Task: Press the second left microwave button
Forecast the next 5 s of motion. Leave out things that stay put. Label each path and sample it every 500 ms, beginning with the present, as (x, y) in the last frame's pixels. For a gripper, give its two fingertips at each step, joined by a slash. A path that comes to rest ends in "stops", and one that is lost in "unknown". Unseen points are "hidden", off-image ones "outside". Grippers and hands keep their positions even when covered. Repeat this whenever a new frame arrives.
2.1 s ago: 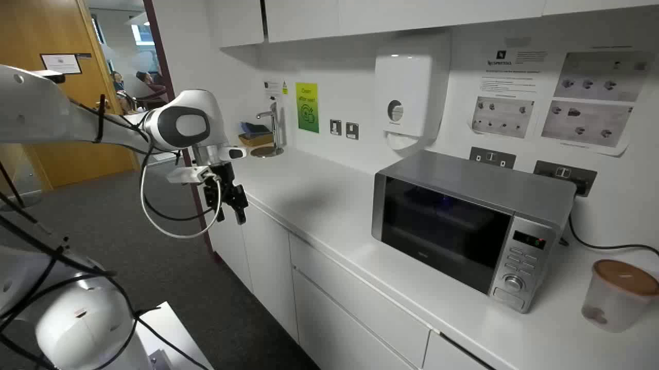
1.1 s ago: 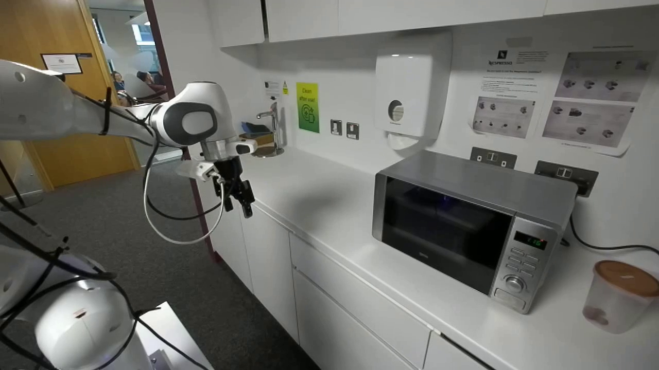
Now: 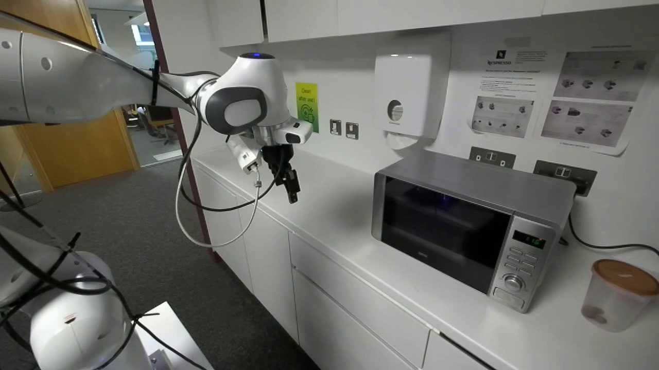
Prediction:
gripper: (295, 202)/(281, 186) (311, 189)/(299, 169) (359, 197)/(351, 169) (364, 197)/(355, 168) (364, 197)/(355, 168) (364, 197)/(355, 168) (364, 197)/(355, 168) (364, 191)/(364, 159) (383, 205)/(389, 173) stops

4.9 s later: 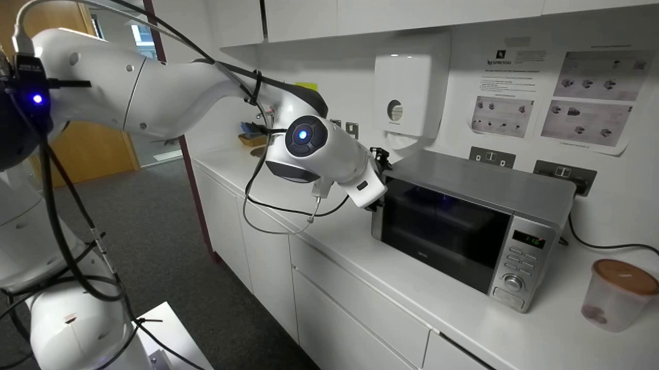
gripper: (383, 204)/(389, 171) (385, 203)/(391, 170) (417, 178)/(415, 140) (442, 190)/(431, 152) (426, 234)/(420, 200) (416, 230)/(418, 198) (415, 231)/(418, 199) (444, 241)/(448, 207) (483, 256)/(489, 220) (500, 258)/(505, 240) (509, 262)/(509, 262)

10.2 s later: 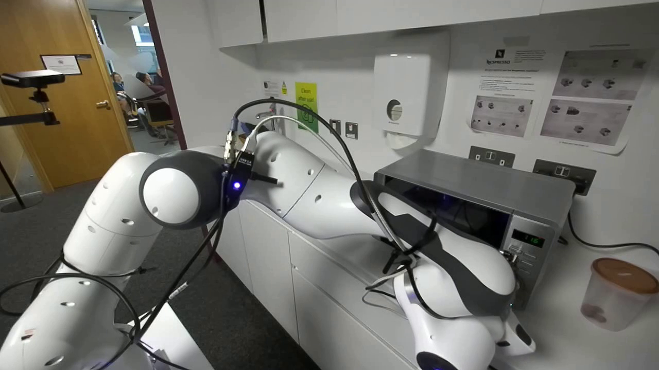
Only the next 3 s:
gripper: (509, 258)/(509, 258) (509, 259)/(509, 259) (507, 258)/(507, 258) (511, 263)/(511, 263) (498, 253)/(498, 253) (461, 304)/(461, 304) outside

